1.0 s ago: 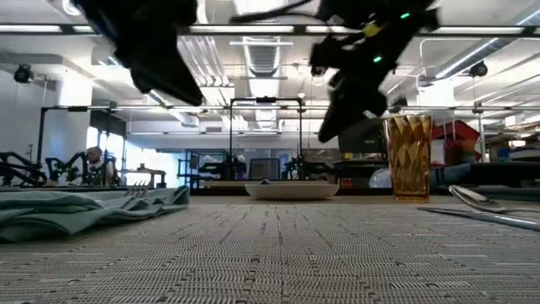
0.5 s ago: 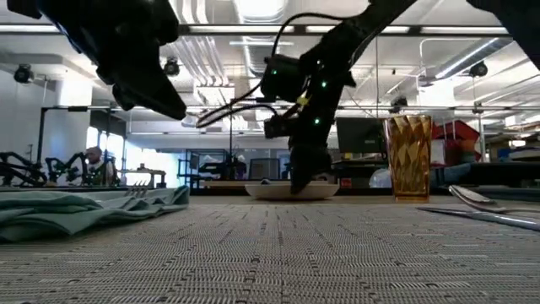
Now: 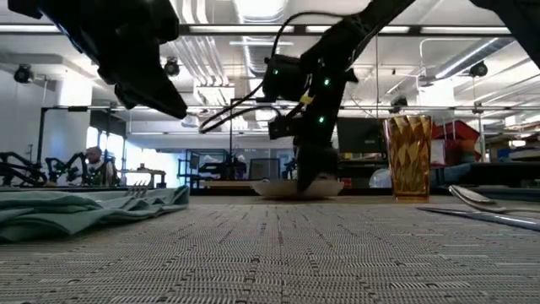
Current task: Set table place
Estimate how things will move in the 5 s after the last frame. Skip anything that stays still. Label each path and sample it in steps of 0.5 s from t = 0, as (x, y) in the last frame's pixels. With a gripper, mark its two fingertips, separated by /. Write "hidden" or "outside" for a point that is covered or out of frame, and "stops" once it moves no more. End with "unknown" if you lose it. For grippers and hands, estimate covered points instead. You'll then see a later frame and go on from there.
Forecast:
white plate: (297, 189) (306, 160) (305, 151) (299, 169) (297, 185) (297, 194) (297, 203) stops
left gripper: (183, 117)/(186, 111) (187, 116)/(190, 110) (191, 113)/(195, 106) (193, 111)/(197, 104) stops
right gripper: (301, 192)/(300, 184) (321, 147)/(318, 139) (323, 131)/(320, 123) (319, 156)/(316, 147) (337, 161)/(334, 152) (367, 141)/(363, 135) (396, 122)/(392, 117) (418, 136)/(418, 133) (418, 123)/(417, 120) (407, 126)/(405, 122) (397, 103)/(397, 98)

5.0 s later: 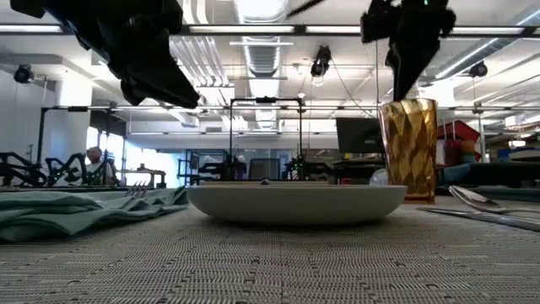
left gripper: (195, 107)/(198, 101) (196, 84)/(200, 77) (192, 58)/(195, 52) (176, 48)/(179, 42) (162, 53)/(164, 47) (163, 59)/(164, 53) (157, 60)/(158, 54) (139, 48)/(139, 42) (125, 40)/(124, 34) (125, 48)/(124, 42) (125, 57)/(124, 51)
right gripper: (397, 103)/(397, 98) (388, 48)/(389, 44) (394, 21)/(396, 18) (414, 33)/(416, 28) (421, 47)/(422, 41) (428, 59)/(429, 54) (433, 66)/(434, 60) (435, 63)/(436, 57) (436, 62)/(437, 57) (437, 67)/(438, 61) (438, 71)/(439, 65)

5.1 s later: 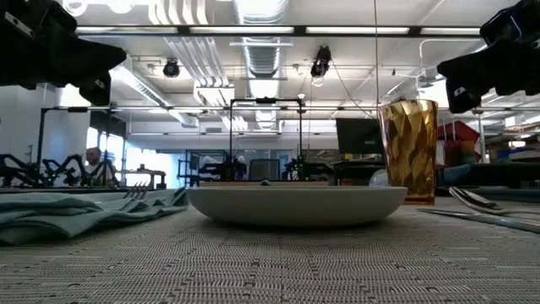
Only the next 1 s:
left gripper: (125, 58)/(124, 52) (132, 73)/(132, 67) (138, 84)/(138, 79)
right gripper: (438, 72)/(439, 66) (437, 82)/(438, 77) (437, 90)/(438, 85)

